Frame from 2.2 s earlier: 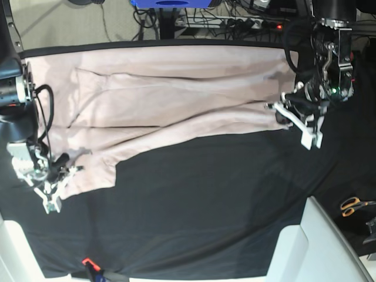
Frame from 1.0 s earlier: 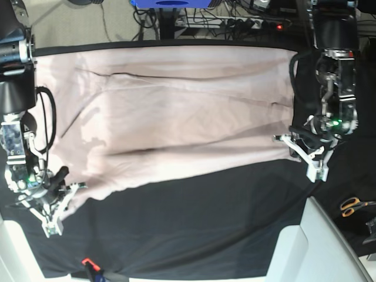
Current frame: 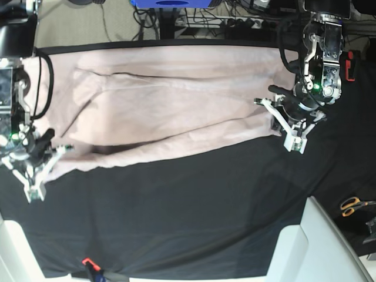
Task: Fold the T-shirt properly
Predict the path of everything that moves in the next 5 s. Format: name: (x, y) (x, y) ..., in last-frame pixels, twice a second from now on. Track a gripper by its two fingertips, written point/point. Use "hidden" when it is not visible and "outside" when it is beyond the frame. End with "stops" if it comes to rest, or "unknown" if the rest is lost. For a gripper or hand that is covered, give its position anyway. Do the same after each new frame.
pale pink T-shirt: (150, 104) (152, 99) (151, 98) (150, 97) stops
robot's left gripper: (275, 127)/(274, 127) (283, 122)/(282, 122) (273, 121)/(273, 121) (271, 108)/(271, 108) (273, 104)/(273, 104) (282, 109)/(281, 108) (278, 99)/(278, 99) (279, 96)/(278, 96) (307, 123)/(287, 115) (252, 118)/(252, 118) (262, 107)/(262, 106)
robot's right gripper: (50, 173)/(49, 174) (47, 149)/(47, 149) (53, 125)/(52, 125) (56, 111)/(56, 111) (54, 105)/(54, 105) (47, 102)/(47, 102) (52, 100)/(51, 100) (55, 91)/(49, 90) (42, 104)/(23, 101) (49, 149)/(49, 149) (36, 144)/(35, 144)

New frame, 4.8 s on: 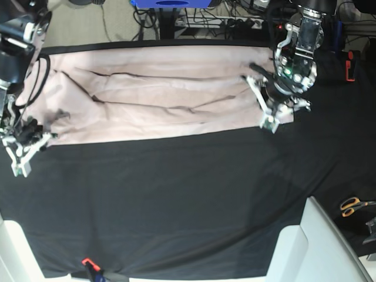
pale pink T-shirt: (150, 95) (150, 95) (150, 95) (150, 95) (150, 95) (150, 95) (141, 95) (132, 96) (119, 96) (111, 96) (110, 96)
robot's left gripper: (263, 108)/(263, 108) (264, 108)/(264, 108) (280, 125)/(280, 125) (337, 109)/(328, 108) (322, 83)/(300, 89) (295, 96)/(271, 98) (273, 89)/(272, 89) (250, 98)/(249, 97) (178, 109)/(176, 108) (144, 103)/(142, 102) (141, 105)/(139, 103)
robot's right gripper: (44, 149)/(43, 149) (27, 142)/(26, 141) (27, 158)/(26, 158) (48, 114)/(48, 114) (51, 105)/(50, 105) (51, 104)/(51, 104) (51, 100)/(51, 100) (53, 98)/(52, 98) stops

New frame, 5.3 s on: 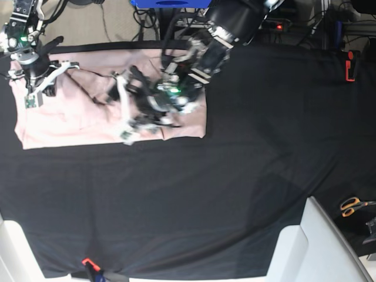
robot's left gripper: (128, 117)/(108, 99) (98, 135)/(78, 117) (138, 118)/(138, 118) (142, 110)/(142, 110) (130, 89)/(130, 89) (103, 66)/(103, 66) (155, 90)/(155, 90) (181, 75)/(181, 75) (175, 61)/(175, 61) (200, 76)/(200, 76) (199, 48)/(199, 48)

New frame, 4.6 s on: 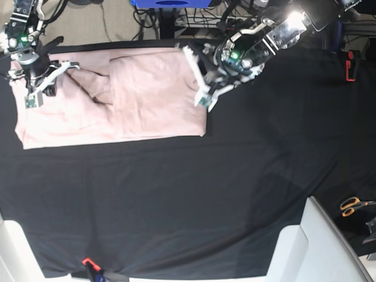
robot's left gripper: (203, 69)/(203, 69) (194, 50)/(194, 50) (193, 70)/(193, 70) (204, 61)/(204, 61) (221, 81)/(221, 81) (249, 81)/(249, 81) (269, 87)/(269, 87) (275, 86)/(267, 85) stops
robot's right gripper: (53, 98)/(53, 98) (53, 98)/(53, 98) (53, 98)/(53, 98) (53, 98)/(52, 98) (50, 109)/(49, 109) outside outside (7, 120)/(3, 101) (30, 111)/(20, 99) (41, 111)/(29, 101) (47, 107)/(40, 103)

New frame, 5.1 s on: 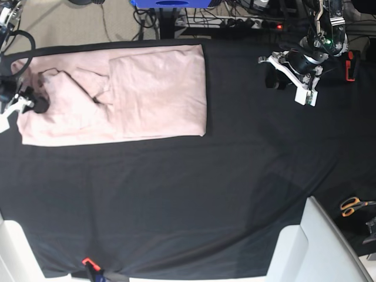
pale pink T-shirt: (112, 95) (112, 95) (112, 95) (127, 95) (139, 95) stops
robot's left gripper: (276, 87)/(268, 86) (276, 87)/(268, 86) (282, 87)/(274, 86) (294, 82)/(286, 80) (319, 72)/(310, 71) (319, 72)/(311, 71) (319, 72)/(310, 70) (319, 71)/(311, 69) (320, 75)/(312, 74) stops
robot's right gripper: (47, 106)/(42, 102) (46, 105)/(45, 105) (35, 115)/(35, 115) (90, 114)/(88, 114) (131, 111)/(129, 111) (144, 107)/(142, 107) (167, 105)/(148, 105) (195, 93)/(173, 97) (204, 97)/(183, 108) (121, 101)/(121, 101) (136, 100)/(135, 100)

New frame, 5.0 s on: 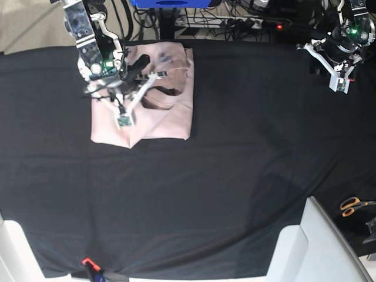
pale pink T-shirt: (141, 93) (141, 93) (142, 94) (142, 94) (142, 94) (142, 94) (142, 94) (142, 94) (142, 94) (144, 95) (165, 97)
robot's left gripper: (320, 73)/(312, 72) (321, 73)/(312, 71) (321, 73)/(312, 71) (320, 72)/(312, 71) (320, 82)/(312, 81) (275, 93)/(266, 90) (262, 100)/(233, 91) (205, 91)/(182, 78) (172, 90)/(151, 76) (166, 85)/(165, 84) (209, 91)/(208, 89)
robot's right gripper: (137, 101)/(137, 101) (152, 124)/(152, 124) (186, 135)/(186, 135) (168, 135)/(168, 135) (157, 79)/(157, 79) (165, 70)/(165, 70) (126, 94)/(125, 93) (125, 90)/(125, 90) (104, 95)/(104, 95) (77, 94)/(77, 94) (74, 95)/(74, 95)

